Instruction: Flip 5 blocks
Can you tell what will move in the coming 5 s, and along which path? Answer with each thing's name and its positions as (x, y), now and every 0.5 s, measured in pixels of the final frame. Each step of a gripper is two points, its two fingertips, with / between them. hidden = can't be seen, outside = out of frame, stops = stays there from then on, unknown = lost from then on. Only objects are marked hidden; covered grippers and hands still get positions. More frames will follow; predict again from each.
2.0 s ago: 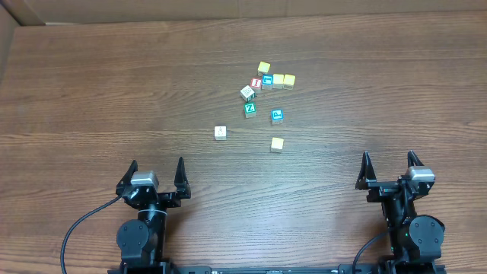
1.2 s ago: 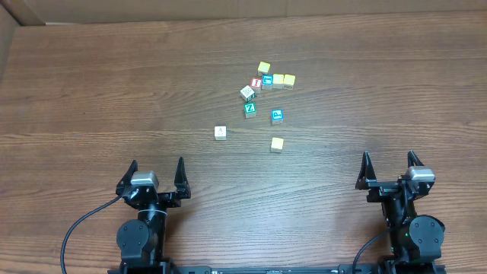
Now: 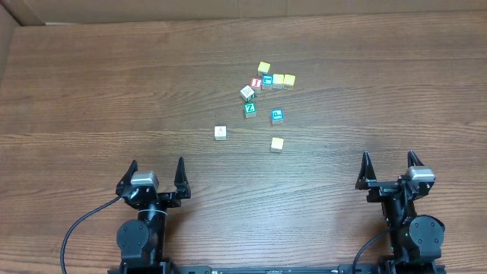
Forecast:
robot's left gripper: (134, 163)/(173, 160) (134, 163)/(173, 160) (134, 163)/(173, 160) (134, 163)/(173, 160) (137, 163)/(175, 160) (144, 162)/(181, 162) (116, 129)/(164, 133) (127, 96)/(172, 93) (166, 111)/(166, 111) (164, 116)/(167, 115) (151, 121)/(187, 112)
robot's right gripper: (361, 154)/(403, 151) (361, 154)/(403, 151) (361, 154)/(403, 151) (361, 154)/(404, 151) (354, 156)/(396, 148) (351, 159)/(391, 149) (375, 132)/(424, 122) (361, 98)/(407, 96) (327, 101)/(337, 103) (277, 119)/(294, 120) (267, 137)/(291, 138)

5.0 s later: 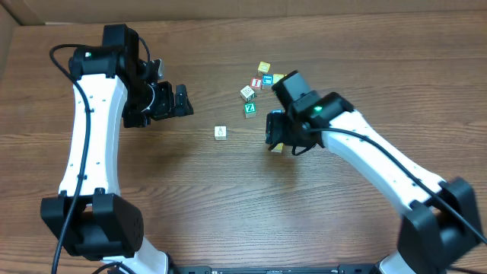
yellow block: (277, 145) (277, 145) (277, 145) (277, 145) hidden hidden hidden hidden hidden hidden (280, 164)
robot's right gripper: (267, 137)/(291, 138) (264, 130)/(286, 133) (253, 137)/(285, 139) (266, 139)/(285, 142) (272, 145)/(285, 147) (276, 153)/(286, 153) (274, 154)/(286, 155) (278, 164)/(288, 165) (271, 168)/(284, 169) (263, 164)/(285, 164) (261, 122)/(286, 119)

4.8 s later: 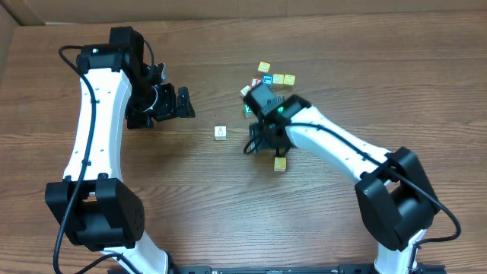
blue letter P block: hidden (277, 116) hidden hidden hidden (271, 132) (259, 155) (259, 160) (260, 164) (261, 165) (261, 167)
robot's right gripper: (257, 144)/(282, 141) (266, 112)/(290, 110) (264, 115)/(282, 112) (268, 117)/(280, 115) (270, 120)/(280, 118) (264, 132)/(273, 131) (252, 153)/(261, 152) (254, 159)/(263, 159) (254, 162)/(264, 161) (251, 162)/(267, 161) (247, 153)/(261, 152)

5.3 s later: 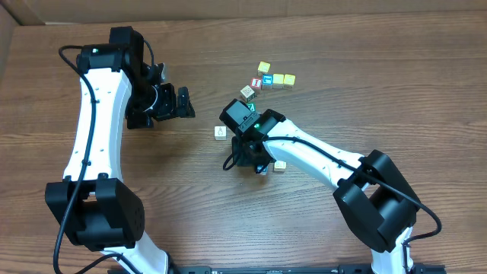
robot's right gripper: (245, 161)/(248, 161) (245, 175)/(248, 174) (251, 174)/(255, 173) (252, 170)/(256, 169) (251, 168)/(256, 167) (254, 165)/(258, 165) (254, 163)/(257, 162) (275, 142)/(276, 142) (284, 154)/(284, 154) (285, 156)/(285, 157) (282, 159)/(282, 159)

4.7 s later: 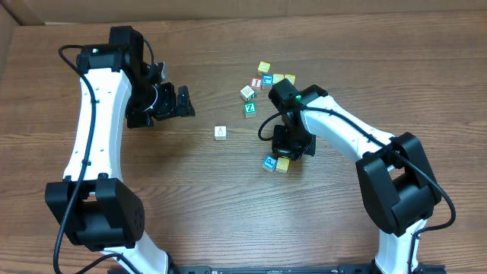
robot's right gripper: (284, 157)/(284, 157) (277, 152)/(278, 152) (257, 154)/(257, 154) (263, 160)/(263, 160) (263, 162)/(263, 162) (277, 132)/(277, 132) (276, 149)/(276, 149) (269, 159)/(269, 159) (270, 156)/(270, 156) (293, 151)/(293, 151) (288, 156)/(288, 156)

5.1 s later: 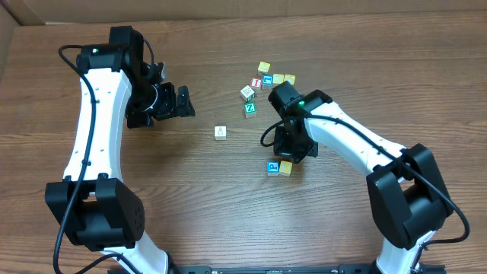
robot's right gripper: (286, 157)/(287, 157) (285, 158)/(285, 158) (285, 160)/(285, 160) (282, 160)/(282, 160) (284, 151)/(284, 151) (299, 153)/(299, 153) (295, 162)/(295, 162) (289, 163)/(289, 163) (296, 161)/(296, 161) (291, 167)/(291, 167) (293, 166)/(293, 166)

